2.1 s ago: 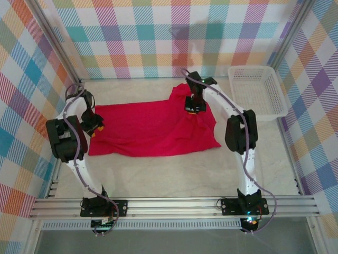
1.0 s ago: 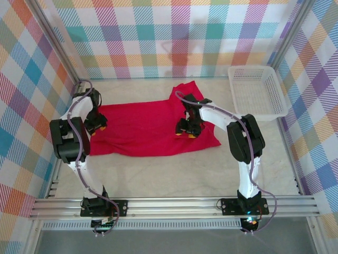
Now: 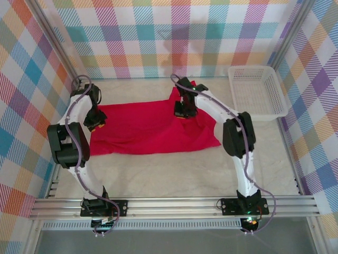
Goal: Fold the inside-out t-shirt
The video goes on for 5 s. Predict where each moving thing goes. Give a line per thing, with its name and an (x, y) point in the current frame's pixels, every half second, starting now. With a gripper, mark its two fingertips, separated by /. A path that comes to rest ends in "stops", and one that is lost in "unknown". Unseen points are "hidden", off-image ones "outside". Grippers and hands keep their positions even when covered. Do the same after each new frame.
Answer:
red t-shirt: (159, 124) (159, 124) (159, 124) (159, 124) (159, 124) (159, 124) (159, 124) (166, 135) (170, 142) stops
robot's left gripper: (94, 130)/(100, 127) (97, 139)/(105, 134) (99, 141)/(107, 136) (101, 143)/(108, 137) (104, 145)/(110, 139) (97, 121)/(102, 117) (108, 141)/(114, 135) (101, 156)/(106, 149) (101, 123)/(108, 116) (108, 110)/(115, 104) (111, 111)/(115, 107)
robot's right gripper: (179, 116)/(180, 117) (178, 119)/(189, 120) (180, 123)/(191, 125) (172, 103)/(182, 106) (178, 116)/(189, 119) (179, 133)/(190, 136) (180, 130)/(191, 133) (188, 151)/(199, 154) (195, 117)/(208, 121) (204, 101)/(215, 105) (205, 99)/(212, 102)

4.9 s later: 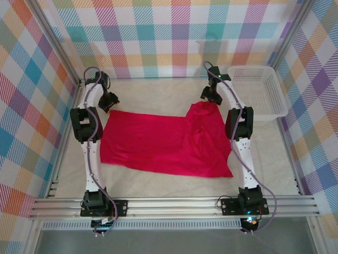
red t-shirt: (170, 142) (169, 141) (168, 143) (166, 147) (166, 152) stops
robot's left gripper: (111, 111)/(116, 106) (112, 110)/(113, 109) (108, 108)/(108, 108) (99, 124)/(99, 124) (96, 145)/(96, 145) (104, 133)/(110, 128) (114, 135)/(119, 130) (114, 136)/(120, 132) (115, 138)/(120, 134) (112, 133)/(117, 128) (112, 130)/(117, 125)
robot's right gripper: (205, 99)/(215, 103) (205, 99)/(205, 99) (208, 96)/(208, 96) (219, 126)/(220, 126) (223, 157)/(224, 158) (204, 149)/(213, 153) (196, 151)/(197, 151) (186, 167)/(194, 168) (195, 141)/(205, 143) (188, 168)/(199, 169) (211, 141)/(228, 150)

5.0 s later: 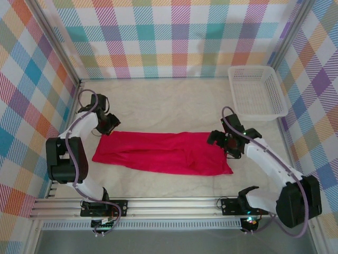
red t-shirt: (166, 152) (166, 152) (172, 151) (178, 151) (160, 153) (149, 156) (152, 153) (160, 148) (163, 146) (164, 145) (162, 147)
robot's left gripper: (112, 131)/(117, 125) (107, 140)/(111, 134) (107, 142)/(111, 135) (106, 136)/(112, 129) (100, 133)/(104, 124) (100, 148)/(103, 138) (109, 152)/(113, 145) (112, 149)/(117, 144) (153, 120)/(160, 116) (167, 139)/(174, 136) (129, 153)/(136, 148)
robot's right gripper: (211, 141)/(228, 150) (210, 151)/(223, 158) (213, 150)/(214, 150) (223, 132)/(224, 133) (172, 132)/(173, 132) (126, 142)/(139, 140) (165, 138)/(167, 138) (181, 136)/(182, 137) (193, 130)/(195, 131) (187, 142)/(188, 143) (186, 141)/(187, 141)

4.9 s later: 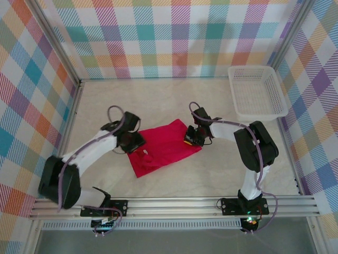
red t-shirt: (162, 147) (162, 147) (162, 144) (162, 142) (162, 140) (161, 143) (161, 145) (161, 145) (162, 126) (164, 98) (163, 132)
robot's left gripper: (136, 149)/(143, 144) (142, 140)/(148, 136) (153, 161)/(159, 157) (144, 127)/(151, 123) (142, 128)/(150, 124) (137, 117)/(150, 111) (143, 121)/(152, 115) (149, 119)/(149, 118) (151, 111)/(152, 111) (149, 63)/(149, 63) (149, 131)/(149, 131)
robot's right gripper: (186, 141)/(187, 142) (183, 134)/(184, 135) (186, 138)/(187, 139) (180, 160)/(184, 161) (174, 140)/(177, 141) (174, 127)/(185, 130) (172, 119)/(181, 121) (173, 120)/(175, 121) (174, 117)/(175, 117) (175, 65)/(176, 65) (182, 138)/(183, 138)

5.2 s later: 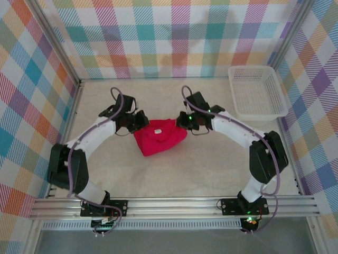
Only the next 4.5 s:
red t-shirt: (160, 136) (154, 133) (148, 131) (145, 127) (149, 122) (151, 121) (152, 122) (160, 97) (171, 97) (171, 97)
robot's left gripper: (147, 124)/(147, 124) (135, 128)/(136, 128) (121, 141)/(121, 141) (123, 115)/(123, 115) (130, 112)/(131, 112) (118, 104)/(127, 97) (143, 119)/(150, 113) (149, 90)/(156, 83) (121, 92)/(138, 87) (107, 136)/(125, 136)
robot's right gripper: (178, 124)/(179, 125) (167, 117)/(168, 118) (151, 122)/(153, 122) (157, 119)/(158, 119) (164, 115)/(165, 115) (169, 114)/(173, 116) (164, 127)/(164, 127) (169, 99)/(172, 101) (183, 93)/(200, 95) (221, 137)/(239, 136)

